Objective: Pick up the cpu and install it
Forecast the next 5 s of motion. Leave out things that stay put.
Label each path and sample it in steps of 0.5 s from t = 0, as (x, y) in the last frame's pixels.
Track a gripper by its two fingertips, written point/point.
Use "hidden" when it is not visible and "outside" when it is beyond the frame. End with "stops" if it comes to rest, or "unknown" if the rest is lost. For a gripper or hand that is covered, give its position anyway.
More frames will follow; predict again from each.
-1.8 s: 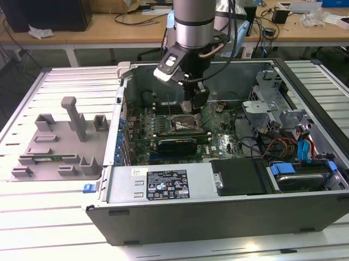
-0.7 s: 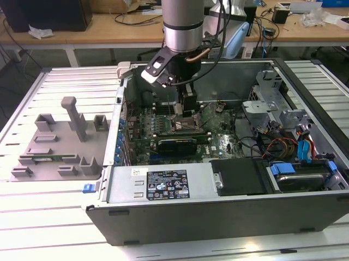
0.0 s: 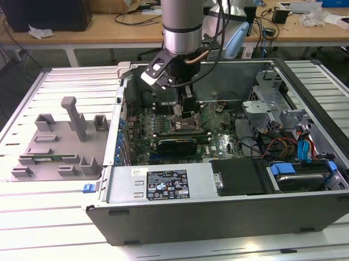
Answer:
square silver CPU: (183, 110) (183, 111) (183, 112) (183, 112) (183, 113) (183, 114) (183, 114) (183, 115) (183, 115) (184, 117) (184, 118)
gripper: (186, 119)/(183, 107) (186, 119)/(183, 108) (186, 120)/(183, 109) (186, 121)/(182, 109) (186, 121)/(182, 110) (186, 121)/(182, 110) (185, 122)/(182, 111) (185, 122)/(182, 111) (185, 123)/(182, 112) (187, 124)/(184, 113) (187, 126)/(184, 115)

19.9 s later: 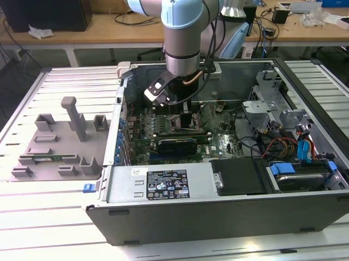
gripper: (185, 129)/(184, 118) (185, 129)/(184, 117) (185, 129)/(184, 117) (185, 127)/(184, 120) (185, 124)/(185, 123) stops

